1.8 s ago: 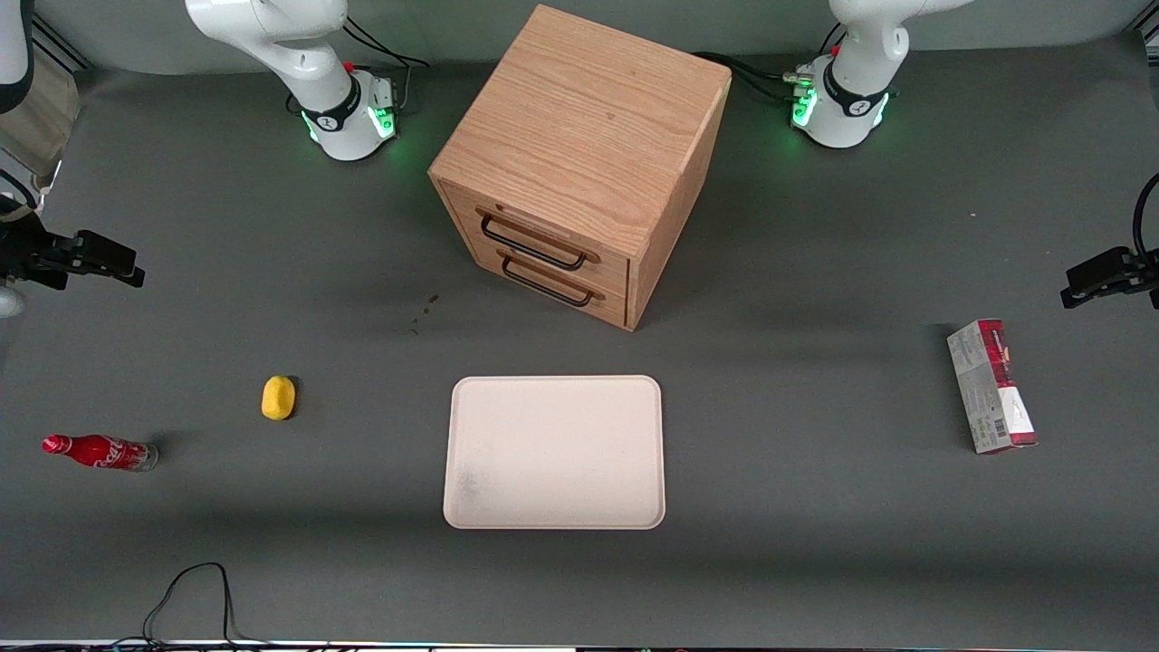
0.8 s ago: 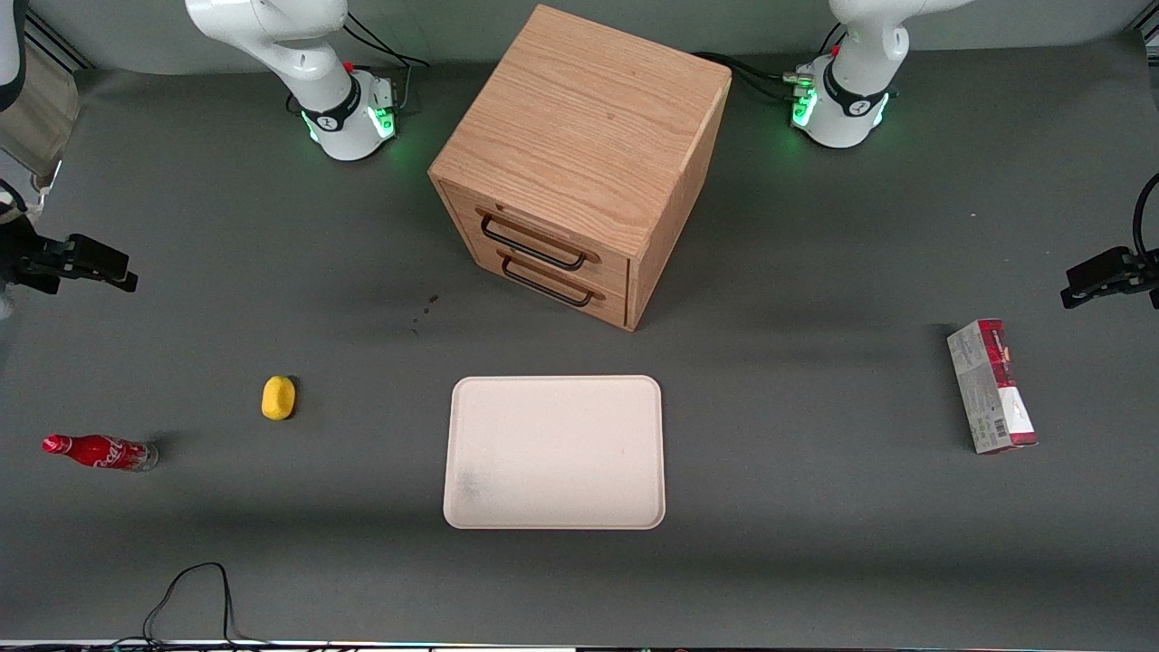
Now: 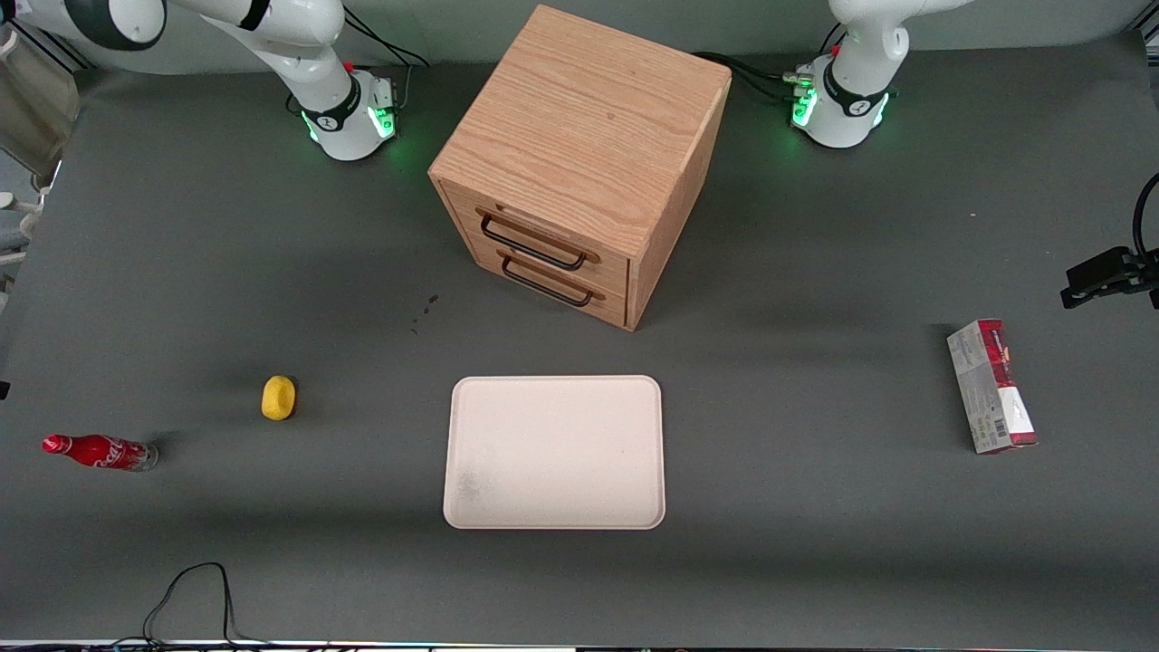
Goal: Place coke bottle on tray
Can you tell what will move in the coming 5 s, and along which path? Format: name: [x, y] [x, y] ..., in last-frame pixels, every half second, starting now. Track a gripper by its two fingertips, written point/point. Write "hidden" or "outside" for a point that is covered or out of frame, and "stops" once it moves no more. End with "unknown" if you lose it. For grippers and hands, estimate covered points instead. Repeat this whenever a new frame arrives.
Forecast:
red coke bottle: [105, 451] [105, 451] [105, 451] [105, 451] [105, 451] [105, 451] [105, 451] [103, 451] [101, 453] [72, 441] [17, 371]
gripper: outside/[8, 392] outside outside/[44, 435] [22, 451]/[77, 451] [40, 451]/[92, 451] [37, 448]/[89, 447] [49, 444]/[98, 443] [66, 445]/[91, 443] [66, 446]/[84, 445] [32, 435]/[52, 432] outside

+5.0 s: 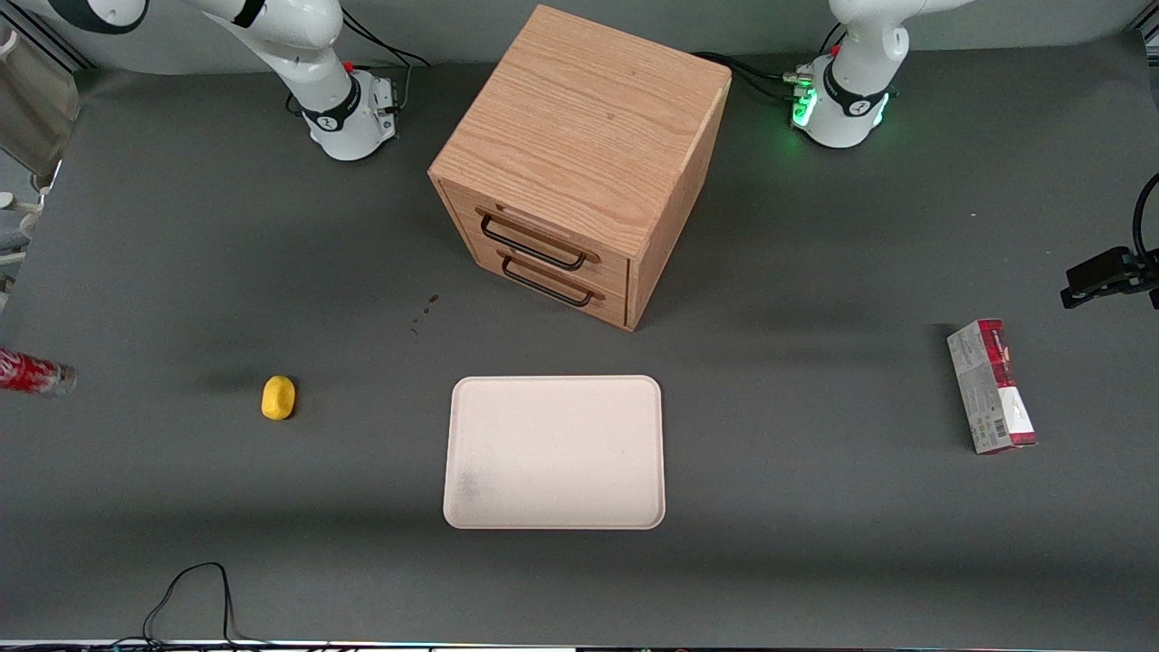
red coke bottle: [14, 371] [75, 369] [149, 369] [346, 360] [416, 395] [460, 434] [472, 458] stops
gripper: outside outside [97, 350]/[123, 345] [320, 332]/[345, 332] [390, 350]/[414, 351] [438, 419]/[459, 420] [456, 447]/[475, 448] [455, 451]/[474, 452] [438, 450]/[487, 453] [377, 380]/[442, 383] [266, 316]/[338, 322]

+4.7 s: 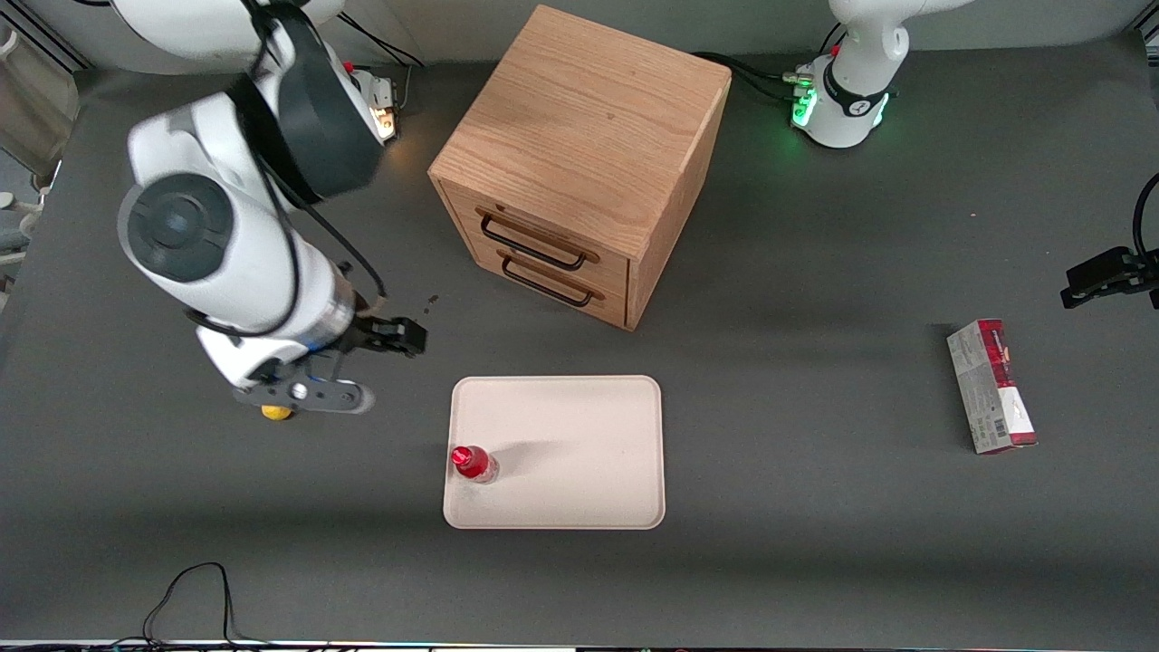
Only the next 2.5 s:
gripper: [343, 346]/[412, 351] [219, 304]/[290, 311] [119, 290]/[186, 296] [70, 288]/[136, 290] stops

